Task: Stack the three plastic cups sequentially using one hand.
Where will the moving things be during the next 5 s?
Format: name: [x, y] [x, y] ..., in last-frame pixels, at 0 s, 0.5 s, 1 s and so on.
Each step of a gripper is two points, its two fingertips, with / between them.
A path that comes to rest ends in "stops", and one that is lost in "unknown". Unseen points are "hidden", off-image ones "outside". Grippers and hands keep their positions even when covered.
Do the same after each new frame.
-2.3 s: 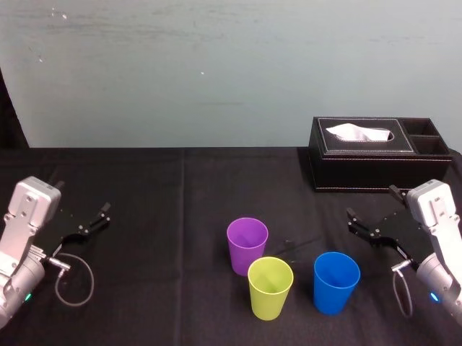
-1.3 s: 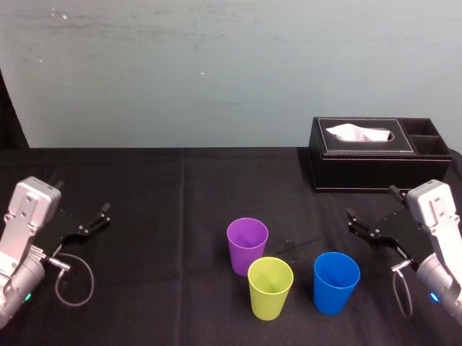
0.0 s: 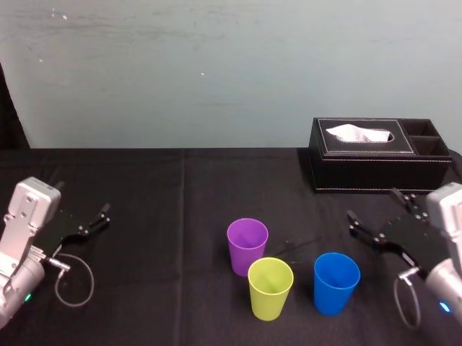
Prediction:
blue plastic cup: [335, 283] [335, 283] [335, 283] [335, 283] [335, 283] [335, 283] [335, 283] [335, 283] [335, 283] [329, 265] [319, 236]
robot's right gripper: [351, 211]/[391, 191] [384, 258]/[424, 240] [373, 297]/[412, 278] [337, 309]/[374, 286] [325, 304]/[362, 281] [319, 295]/[356, 275] [314, 286]/[351, 267] [310, 286]/[346, 268] [308, 288]/[344, 269] [312, 285]/[339, 271] [315, 266]/[342, 252]

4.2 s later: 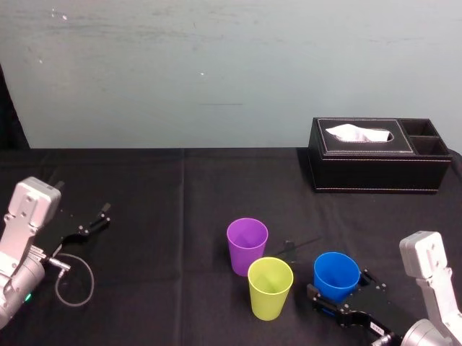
blue plastic cup: [335, 283] [325, 253] [315, 224] [302, 202] [277, 204] [257, 207] [252, 213] [248, 213] [249, 213] [248, 223] [248, 232]
robot's right gripper: [309, 287]/[343, 269] [313, 284]/[339, 271] [310, 246]/[337, 231] [279, 202]/[303, 187] [249, 200]/[272, 186] [236, 211]/[259, 197] [232, 215]/[255, 200] [229, 217]/[252, 201] [231, 217]/[253, 201] [230, 219]/[252, 203] [227, 222]/[255, 202]

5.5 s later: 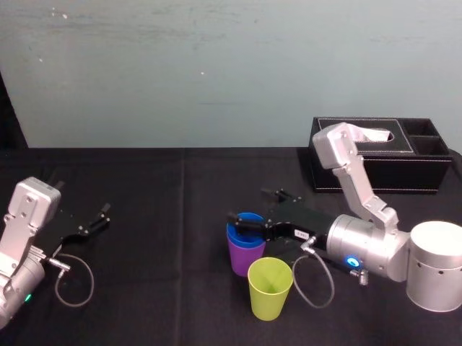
robot's right gripper: [229, 215]/[260, 194] [257, 224]/[289, 202] [301, 289]/[331, 260] [298, 334]/[328, 299] [279, 332]/[312, 301] [266, 322]/[299, 293] [256, 313]/[289, 286] [248, 309]/[281, 281] [249, 302]/[283, 276] [247, 298]/[280, 274] [251, 295]/[276, 276]

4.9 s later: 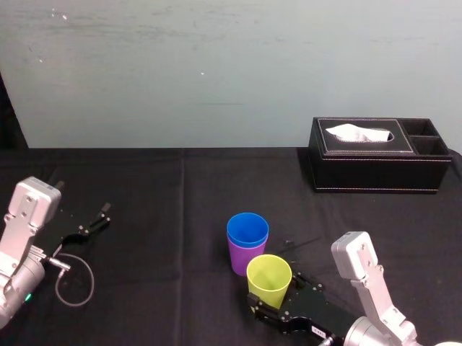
green plastic cup: [268, 285] [266, 275] [262, 226] [254, 201] [249, 199] [250, 201] [250, 206] [249, 214] [248, 227] [248, 236] [248, 236]
robot's right gripper: [250, 296]/[277, 276] [250, 285]/[274, 266] [248, 238]/[272, 218] [236, 209]/[259, 192] [233, 204]/[256, 190] [233, 210]/[256, 195] [234, 212]/[257, 199] [234, 216]/[257, 203] [230, 219]/[262, 200] [243, 199]/[276, 183] [296, 187]/[333, 182]

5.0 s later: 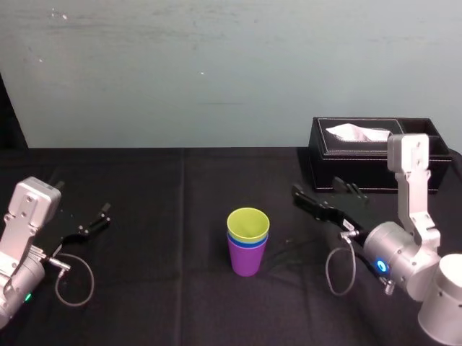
robot's right gripper: [296, 187]/[333, 182] [306, 207]/[347, 202] stops

